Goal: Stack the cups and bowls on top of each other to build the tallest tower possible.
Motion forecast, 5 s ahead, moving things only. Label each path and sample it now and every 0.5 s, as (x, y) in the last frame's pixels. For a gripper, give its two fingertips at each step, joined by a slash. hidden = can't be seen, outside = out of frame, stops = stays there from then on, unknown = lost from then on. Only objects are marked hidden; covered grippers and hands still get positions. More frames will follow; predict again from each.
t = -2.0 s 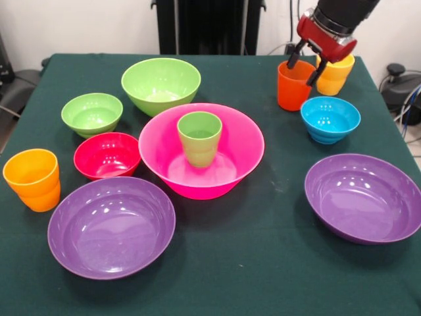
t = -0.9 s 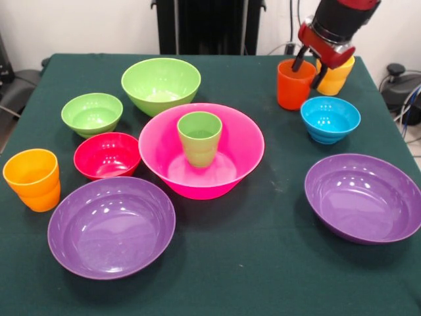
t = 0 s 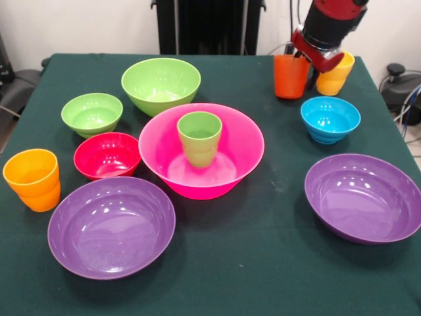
red-orange cup: (291, 76) (287, 78) (283, 79) (279, 81) (280, 82) (282, 82) (277, 80) (269, 80) (258, 82) (262, 85) (278, 81)
gripper: (306, 95)/(294, 82) (299, 101)/(286, 88) (288, 100)/(276, 88) (281, 102)/(269, 89) (285, 106)/(273, 93) (291, 108)/(279, 96) (286, 103)/(286, 103) (279, 102)/(279, 102) (266, 106)/(266, 106) (274, 112)/(274, 112) (293, 108)/(293, 108)

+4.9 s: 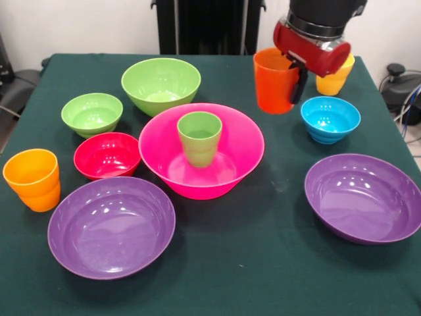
red-orange cup: (276, 80) (284, 90) (264, 106) (237, 112) (227, 127) (222, 138) (217, 141) (210, 142) (213, 143) (222, 142) (224, 142)
gripper: (290, 107)/(290, 107) (303, 118)/(303, 118) (278, 138)/(278, 138) (248, 144)/(248, 144) (235, 160)/(235, 160) (235, 167)/(235, 167) (229, 169)/(229, 169) (223, 170)/(223, 170) (226, 171)/(226, 171) (236, 170)/(236, 170) (237, 170)/(237, 170)

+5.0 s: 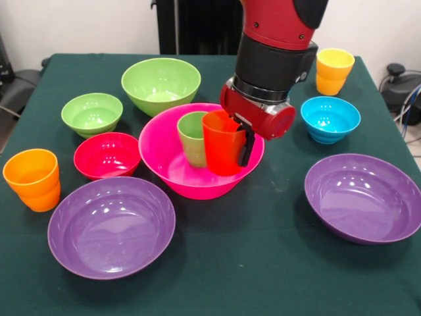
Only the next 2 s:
red-orange cup: (224, 142) (228, 143) (234, 145) (233, 149) (230, 158)
large pink bowl: (201, 150) (201, 150) (203, 152) (205, 153) (209, 155)
gripper: (237, 170)/(237, 170) (241, 171)/(241, 171) (248, 172)/(248, 172) (243, 177)/(240, 174) (245, 180)/(228, 165)

